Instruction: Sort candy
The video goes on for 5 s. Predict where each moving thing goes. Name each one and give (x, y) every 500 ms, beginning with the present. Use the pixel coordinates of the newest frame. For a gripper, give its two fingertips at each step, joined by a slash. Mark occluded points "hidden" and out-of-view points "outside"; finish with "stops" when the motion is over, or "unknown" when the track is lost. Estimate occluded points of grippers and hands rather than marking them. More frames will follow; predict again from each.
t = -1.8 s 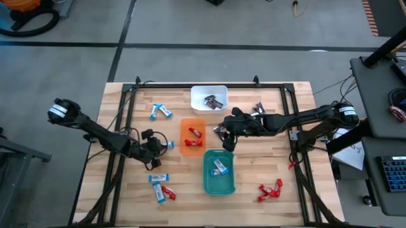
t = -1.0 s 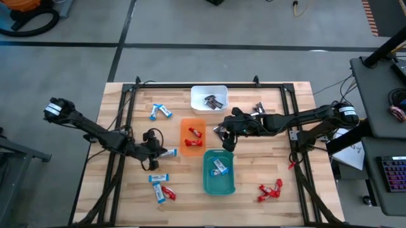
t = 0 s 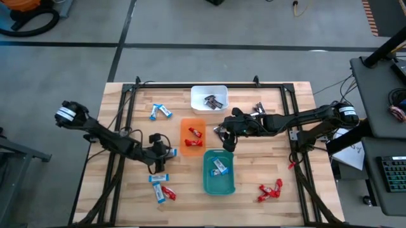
blue wrapped candy: (167, 153) (169, 153) (168, 154) (170, 154) (172, 154) (188, 155) (204, 159) (214, 162) (218, 163) stops
robot's left gripper: (172, 149)/(173, 157) (173, 152)/(174, 155) (173, 155)/(173, 156) (170, 153)/(170, 153) (175, 155)/(175, 155) (193, 156)/(193, 156) (209, 159)/(209, 160) (222, 164)/(222, 164) (223, 163)/(223, 166) (216, 160)/(216, 165) (191, 154)/(191, 157)
robot's right gripper: (217, 132)/(219, 126) (217, 132)/(219, 126) (217, 133)/(219, 126) (217, 133)/(219, 126) (217, 133)/(219, 127) (221, 133)/(223, 127) (230, 136)/(231, 131) (231, 140)/(232, 135) (232, 142)/(232, 137) (232, 142)/(233, 137) (235, 135)/(237, 131)

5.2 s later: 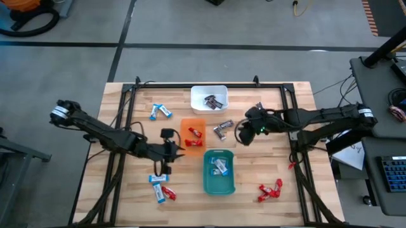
brown wrapped candy: hidden hidden hidden hidden hidden hidden hidden hidden (220, 96) (216, 99) (213, 102)
robot's left gripper: (185, 150)/(184, 154) (176, 142)/(176, 145) (174, 133)/(175, 136) stops
robot's right gripper: (239, 128)/(242, 125) (248, 117)/(252, 114) (251, 117)/(255, 114) (249, 118)/(254, 114) (248, 118)/(253, 114) (250, 117)/(252, 115) (250, 116)/(251, 115) (246, 104)/(247, 104) (225, 94)/(225, 94) (216, 97)/(217, 96) (215, 98)/(218, 95)

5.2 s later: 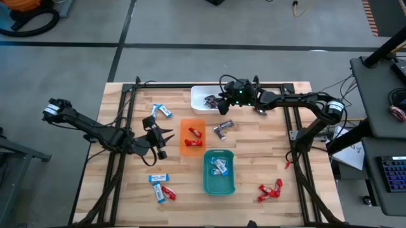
blue wrapped candy: (159, 178) (159, 178) (159, 178) (159, 178) (159, 178) hidden hidden hidden hidden (193, 161) (204, 157)
robot's left gripper: (173, 131)/(174, 134) (175, 147)/(175, 150) (167, 164)/(167, 167) (162, 176)/(162, 180) (161, 176)/(161, 181) (160, 172)/(161, 180) (161, 175)/(161, 179) (163, 173)/(163, 176) (180, 169)/(179, 172) (195, 160)/(195, 163) (205, 156)/(205, 158)
robot's right gripper: (215, 99)/(219, 95) (219, 105)/(221, 101) (226, 129)/(227, 124) (244, 153)/(246, 149) (253, 160)/(255, 155) (253, 160)/(255, 155) (253, 160)/(255, 155) (252, 158)/(253, 153) (236, 154)/(237, 148) (224, 154)/(223, 148) (223, 152)/(222, 145)

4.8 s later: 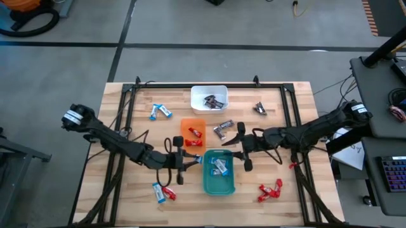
blue wrapped candy: (199, 159) (209, 154) (213, 152) (213, 151) (213, 151) (213, 156) (214, 161) (213, 168) (210, 173) stops
robot's left gripper: (201, 158)/(201, 160) (209, 152)/(210, 155) (214, 149)/(215, 152) (214, 149)/(215, 151) (214, 148)/(215, 151) (208, 152)/(209, 156) (190, 148)/(191, 153) stops
robot's right gripper: (223, 153)/(222, 146) (223, 151)/(222, 144) (215, 156)/(214, 144) (212, 154)/(211, 144) (212, 151)/(211, 148) (216, 156)/(216, 153) (218, 160)/(218, 157) (219, 163)/(218, 154) (227, 167)/(228, 160) (247, 171)/(250, 164) (265, 188)/(270, 181)

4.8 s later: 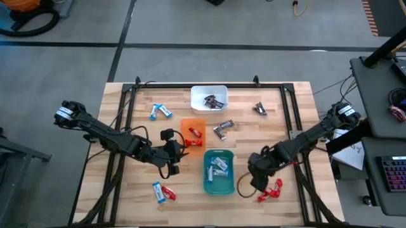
red wrapped candy: (268, 191) hidden hidden hidden hidden hidden hidden (204, 130) (194, 127) (192, 132) (192, 134)
robot's left gripper: (188, 148)/(188, 152) (188, 148)/(188, 152) (188, 148)/(188, 152) (188, 148)/(188, 152) (188, 148)/(188, 152) (188, 148)/(188, 152) (183, 142)/(184, 147) (177, 136)/(178, 140) (166, 126)/(167, 130) (161, 113)/(163, 117) (169, 118)/(170, 120)
robot's right gripper: (260, 182)/(263, 175) (268, 196)/(272, 190) (270, 196)/(273, 192) (272, 195)/(272, 194) (268, 191)/(269, 190) (247, 174)/(247, 173) (223, 154)/(223, 153) (203, 130)/(203, 129) (194, 130)/(194, 129) (193, 129)/(195, 125) (205, 125)/(206, 120)

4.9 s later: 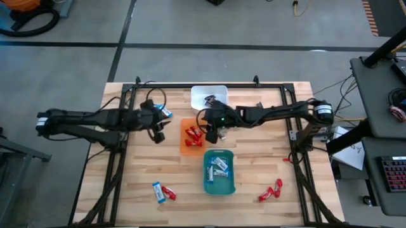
blue wrapped candy: (154, 112) (154, 112) (154, 112) (154, 112) (155, 112) (155, 112) hidden (184, 122) (186, 124) (191, 128) (194, 130)
robot's left gripper: (169, 118)/(170, 121) (158, 110)/(160, 112) (152, 110)/(154, 112) (150, 108)/(155, 112) (152, 108)/(158, 111) (154, 111)/(158, 114) (154, 109)/(155, 109) (178, 115)/(178, 115) (187, 127)/(188, 128) (195, 130)/(195, 130) (195, 130)/(195, 131)
robot's right gripper: (201, 125)/(202, 120) (210, 125)/(212, 120) (210, 125)/(211, 120) (210, 125)/(211, 120) (209, 125)/(211, 120) (210, 125)/(211, 120) (211, 126)/(213, 122) (201, 130)/(202, 125) (195, 127)/(196, 118) (195, 127)/(195, 120) (195, 127)/(195, 126)

